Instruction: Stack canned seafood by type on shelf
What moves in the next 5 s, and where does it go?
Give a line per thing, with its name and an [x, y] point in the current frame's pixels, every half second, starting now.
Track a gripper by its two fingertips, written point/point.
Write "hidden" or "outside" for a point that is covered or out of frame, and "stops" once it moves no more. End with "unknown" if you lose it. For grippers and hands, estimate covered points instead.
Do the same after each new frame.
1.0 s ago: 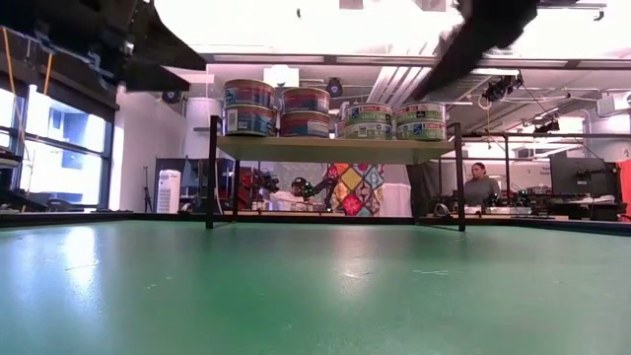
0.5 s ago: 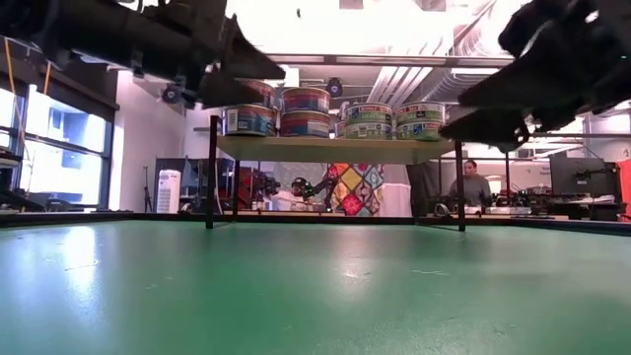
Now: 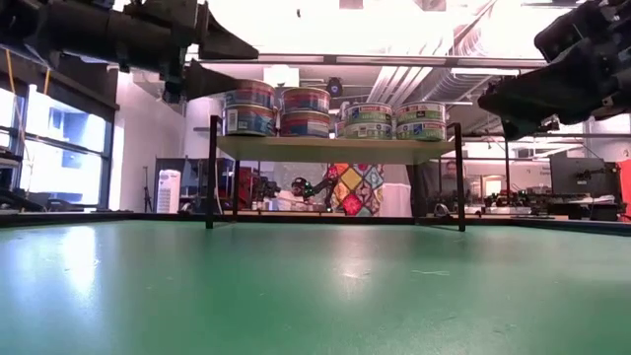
robot's left gripper: [244, 83]/[259, 55] [213, 92]/[220, 61] [185, 92]/[175, 65] [172, 99]/[156, 72] [168, 111]/[163, 104] [165, 108]/[165, 108] stops
robot's right gripper: [498, 90]/[480, 104] [514, 88]/[498, 99] [524, 51]/[507, 65] [520, 62]/[504, 75] [507, 75]/[505, 76] [506, 78]/[506, 78] [506, 80]/[506, 80] [506, 80]/[506, 80] [504, 88]/[504, 88] stops

